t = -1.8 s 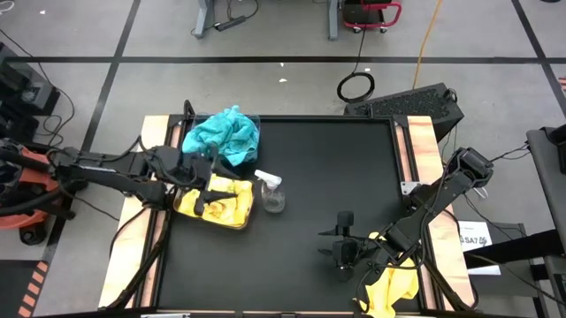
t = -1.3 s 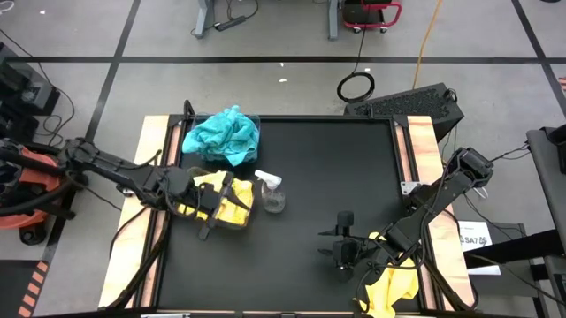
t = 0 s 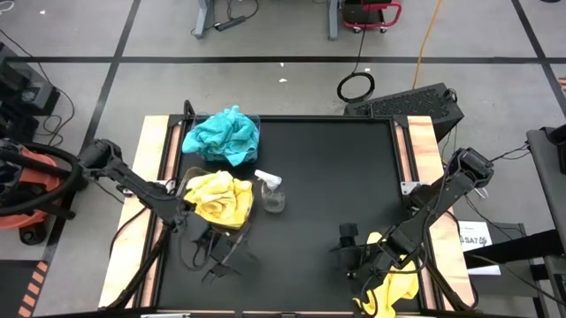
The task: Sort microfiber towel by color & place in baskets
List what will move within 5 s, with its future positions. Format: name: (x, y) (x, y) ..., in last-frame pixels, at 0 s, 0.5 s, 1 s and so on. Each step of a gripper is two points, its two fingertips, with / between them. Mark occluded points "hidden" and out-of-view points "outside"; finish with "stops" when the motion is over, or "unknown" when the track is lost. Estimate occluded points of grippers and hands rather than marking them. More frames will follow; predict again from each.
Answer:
yellow microfiber towel: (389, 278) (389, 278) (387, 278) (381, 276) (351, 273) (311, 260) (293, 247) (285, 240) (283, 237) (277, 232) (254, 217)
left gripper: (242, 275)/(259, 261) (257, 281)/(270, 264) (263, 280)/(276, 263) (264, 276)/(279, 262) (269, 273)/(284, 258) (278, 265)/(288, 248) (282, 263)/(289, 241) (282, 255)/(287, 232) (275, 246)/(278, 232) (263, 236)/(263, 231) (236, 222)/(237, 218)
right gripper: (329, 251)/(333, 268) (365, 264)/(369, 281) (384, 271)/(386, 286) (380, 278)/(381, 282) (353, 268)/(354, 271) (316, 255)/(317, 259) (295, 243)/(295, 246) (280, 237)/(281, 240) (279, 234)/(282, 241) (283, 229)/(286, 242) (291, 222)/(295, 240)

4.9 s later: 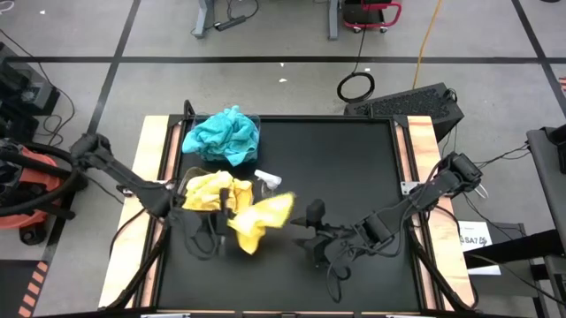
yellow microfiber towel: (258, 220) (238, 204) (229, 198) (227, 196) (230, 198) (233, 199) (236, 200) stops
left gripper: (239, 224)/(239, 220) (226, 215)/(228, 212) (233, 209)/(235, 207) (235, 203)/(236, 201) (235, 199)/(236, 197) (228, 191)/(230, 188) (227, 185)/(229, 182) (225, 190)/(227, 187) (223, 195)/(224, 192) (226, 201)/(228, 199) (228, 201)/(230, 199)
right gripper: (289, 222)/(293, 240) (301, 223)/(303, 240) (301, 223)/(302, 241) (301, 226)/(304, 244) (302, 228)/(304, 245) (302, 229)/(305, 247) (302, 229)/(305, 247) (293, 234)/(297, 254) (265, 228)/(263, 245) (249, 213)/(246, 228) (242, 203)/(245, 219)

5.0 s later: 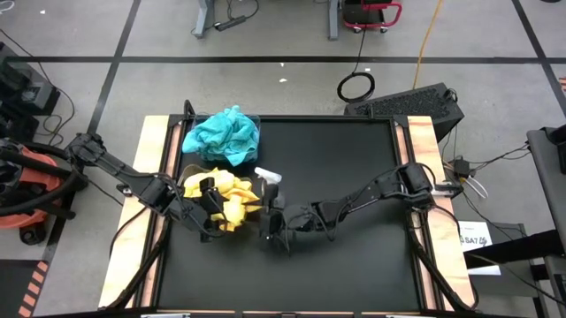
yellow microfiber towel: (236, 204) (234, 203) (236, 204) (236, 204) (233, 201) (229, 198) stops
left gripper: (228, 201)/(230, 199) (231, 201)/(233, 199) (233, 201)/(234, 199) (231, 201)/(233, 199) (226, 201)/(228, 198) (224, 199)/(225, 197) (224, 199)/(225, 195) (221, 199)/(221, 191) (215, 199)/(216, 187) (210, 200)/(210, 183) (210, 207)/(212, 191)
right gripper: (242, 203)/(245, 219) (245, 210)/(245, 217) (243, 212)/(244, 216) (244, 211)/(244, 217) (246, 212)/(245, 223) (248, 217)/(246, 233) (252, 225)/(251, 241) (267, 222)/(268, 239) (289, 213)/(291, 230) (311, 204)/(314, 222) (335, 197)/(338, 215)

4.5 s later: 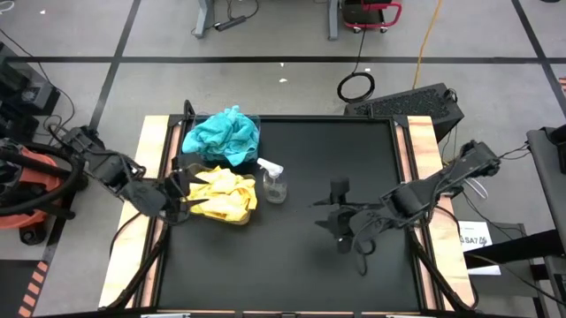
left gripper: (210, 200)/(210, 183) (210, 207)/(212, 191) (205, 220)/(210, 205) (202, 224)/(208, 209) (205, 222)/(211, 208) stops
right gripper: (311, 204)/(314, 222) (335, 197)/(338, 215) (355, 197)/(357, 217) (359, 193)/(359, 209) (357, 190)/(358, 202) stops

